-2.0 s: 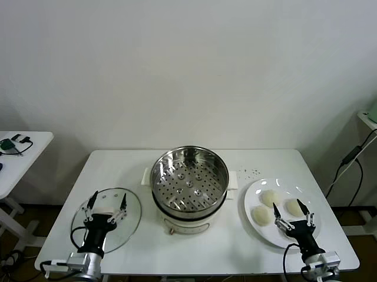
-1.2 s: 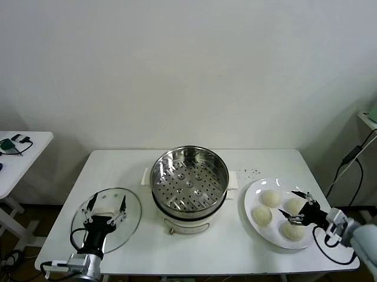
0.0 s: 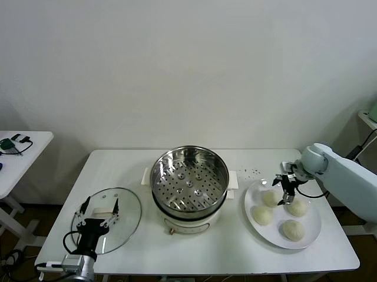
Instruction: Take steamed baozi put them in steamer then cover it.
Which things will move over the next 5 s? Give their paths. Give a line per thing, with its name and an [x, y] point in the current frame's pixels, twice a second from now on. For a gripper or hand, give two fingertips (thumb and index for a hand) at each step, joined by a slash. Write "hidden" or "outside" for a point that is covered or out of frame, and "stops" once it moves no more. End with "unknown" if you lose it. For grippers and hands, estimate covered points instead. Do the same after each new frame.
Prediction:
white baozi: [270, 198] [270, 198] [270, 197] [266, 180] [250, 149] [215, 143] [190, 159] [187, 169] stops
robot's left gripper: [90, 196]/[117, 198] [89, 197]/[117, 198] [90, 197]/[117, 199] [90, 198]/[117, 200] [92, 201]/[119, 203] [94, 202]/[121, 205] [92, 204]/[119, 207] [93, 206]/[120, 208] [93, 207]/[120, 210] [96, 205]/[123, 208] [97, 206]/[124, 210]
robot's right gripper: [273, 188]/[278, 207] [272, 190]/[277, 209] [271, 190]/[276, 206] [264, 167]/[272, 182] [236, 135]/[252, 146] [195, 144]/[214, 149] [179, 164]/[197, 165] [178, 170]/[198, 171] [180, 165]/[202, 166] [206, 148]/[225, 162] [257, 170]/[265, 192]

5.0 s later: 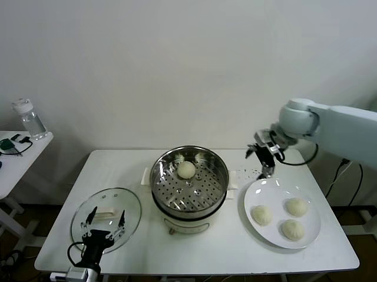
white baozi: [262, 215] [262, 215] [262, 215] [263, 209] [265, 203] [257, 175] [222, 147] [183, 158] [171, 181] [169, 186] [170, 186]
robot's left gripper: [97, 206]/[124, 210] [96, 208]/[123, 211] [96, 210]/[123, 213] [96, 210]/[123, 214] [96, 210]/[123, 214] [101, 209]/[127, 213] stops
robot's right gripper: [257, 170]/[265, 192] [268, 200]/[272, 221] [266, 205]/[270, 226] [261, 206]/[264, 226] [264, 201]/[267, 218] [255, 156]/[259, 173] [211, 139]/[214, 156] [178, 158]/[180, 175] [170, 177]/[173, 195] [171, 175]/[175, 195] [206, 161]/[212, 182]

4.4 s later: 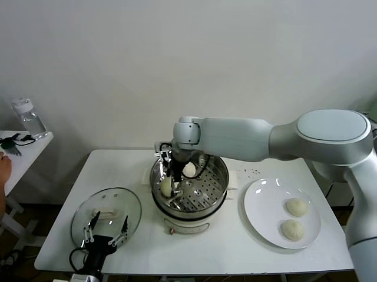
white baozi: [293, 230] [293, 230] [293, 230] [293, 230] [293, 230] [292, 229] [289, 219] [271, 200] [237, 191] [202, 182] [195, 191]
human hand: [0, 161]/[2, 152] [0, 160]/[3, 152] [0, 159]/[5, 152] [0, 159]/[6, 152] [0, 159]/[5, 152] [0, 157]/[8, 151] [0, 155]/[11, 150] stops
robot's left gripper: [100, 211]/[127, 215] [101, 211]/[128, 216] [102, 211]/[128, 216] [99, 215]/[126, 219] [99, 217]/[126, 222] stops
robot's right gripper: [170, 177]/[174, 197] [196, 162]/[201, 182] [247, 176]/[254, 199] [278, 205]/[285, 228] [290, 217]/[298, 240] [292, 220]/[299, 242] [290, 215]/[297, 235] [266, 168]/[281, 184] [222, 152]/[243, 158] [187, 179]/[208, 179] [182, 198]/[203, 196]

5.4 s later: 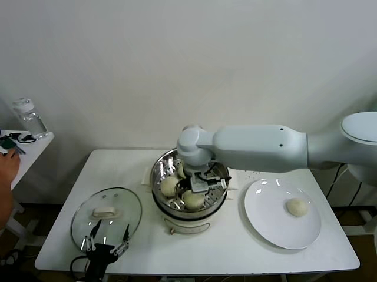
white baozi: [297, 207] [297, 207] [297, 207] [297, 207] [297, 207] [297, 207] [293, 200] [273, 167] [243, 146] [213, 155] [206, 172]
robot's left gripper: [102, 219]/[128, 224] [103, 219]/[130, 223] [105, 219]/[132, 224] [103, 221]/[130, 227] [104, 223]/[130, 228] [103, 224]/[130, 229] [104, 224]/[130, 229] [107, 223]/[134, 228] [111, 219]/[137, 225] stops
robot's right gripper: [182, 197]/[206, 195] [197, 170]/[221, 175] [252, 163]/[266, 183] [289, 189]/[298, 210] [301, 197]/[308, 218] [296, 198]/[302, 218] [296, 199]/[301, 217] [280, 167]/[284, 184] [239, 134]/[243, 151] [207, 151]/[212, 168] [206, 166]/[212, 183]

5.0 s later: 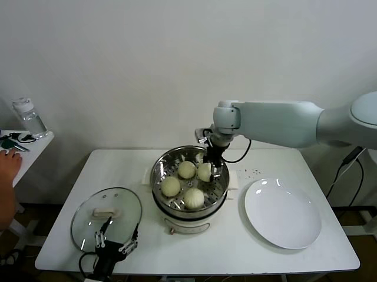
clear water bottle: [31, 119] [31, 119] [31, 119] [40, 117] [44, 117] stops
human hand: [2, 151]/[14, 149] [22, 161]/[35, 163] [18, 167]/[31, 169] [30, 164]/[43, 167] [16, 161]/[24, 151] [12, 163]/[19, 151] [11, 164]/[19, 152] [11, 164]/[19, 152] outside outside outside
robot's left gripper: [112, 216]/[138, 223] [112, 216]/[137, 222] [112, 216]/[137, 223] [110, 215]/[136, 222] [108, 212]/[134, 219] [105, 208]/[130, 218] [104, 201]/[120, 217] [105, 200]/[111, 216] [104, 196]/[108, 212] [103, 191]/[107, 205] [106, 194]/[108, 201]
robot's right gripper: [206, 166]/[212, 183] [206, 170]/[213, 189] [208, 163]/[214, 182] [215, 145]/[217, 167] [236, 132]/[226, 151] [264, 136]/[247, 149] [291, 155]/[271, 162] [301, 171]/[280, 175] [306, 175]/[285, 179] [306, 179]/[284, 183] [305, 179]/[283, 183]

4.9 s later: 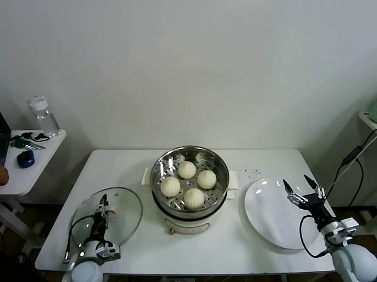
glass lid with white handle: [107, 220] [104, 210] [101, 200] [98, 190] [129, 185] [160, 180] [181, 177] [188, 178] stops
human hand: outside outside outside outside outside outside [12, 164]/[18, 150] outside outside outside [0, 147]/[5, 140]
robot's left gripper: [105, 194]/[108, 202] [106, 194]/[106, 195] [98, 183]/[98, 185] [98, 165]/[99, 167] [137, 157]/[137, 158] [165, 153]/[166, 155] [184, 151]/[184, 153] [189, 154]/[189, 156] [192, 154]/[192, 155] [192, 156]/[192, 157] [193, 155]/[193, 160]
robot's right gripper: [305, 179]/[283, 183] [305, 179]/[283, 183] [305, 177]/[284, 182] [304, 176]/[283, 181] [306, 177]/[284, 182] [309, 180]/[288, 185] [317, 184]/[295, 188] [321, 185]/[299, 190] [322, 186]/[299, 190] stops

